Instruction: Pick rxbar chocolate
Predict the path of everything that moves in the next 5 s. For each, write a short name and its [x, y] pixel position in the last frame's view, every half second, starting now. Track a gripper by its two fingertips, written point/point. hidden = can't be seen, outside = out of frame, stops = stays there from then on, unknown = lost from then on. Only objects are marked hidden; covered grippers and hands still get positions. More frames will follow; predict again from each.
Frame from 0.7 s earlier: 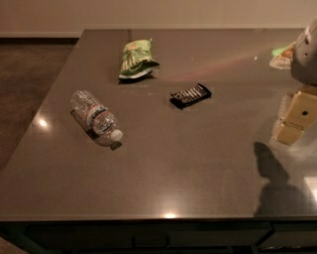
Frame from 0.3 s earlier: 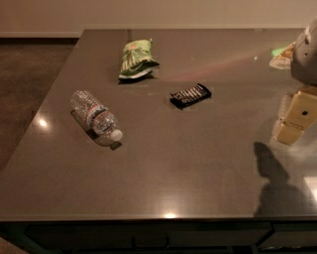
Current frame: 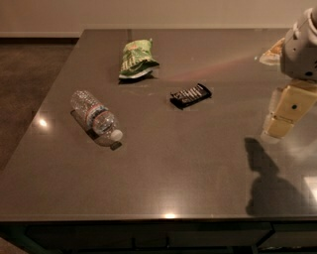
black chocolate rxbar: [191, 96] [191, 96] [191, 96] [191, 96] [191, 96] [191, 96] [191, 96] [191, 96] [192, 93] [193, 85] [190, 66]
robot gripper: [268, 141]/[261, 61] [243, 124]/[233, 54] [223, 114]/[209, 54] [208, 110]/[192, 59] [201, 111]/[183, 65] [198, 113]/[180, 70] [196, 112]/[180, 74] [192, 109]/[180, 82] [191, 101]/[184, 86] [191, 92]/[185, 79] [188, 74]/[182, 60]

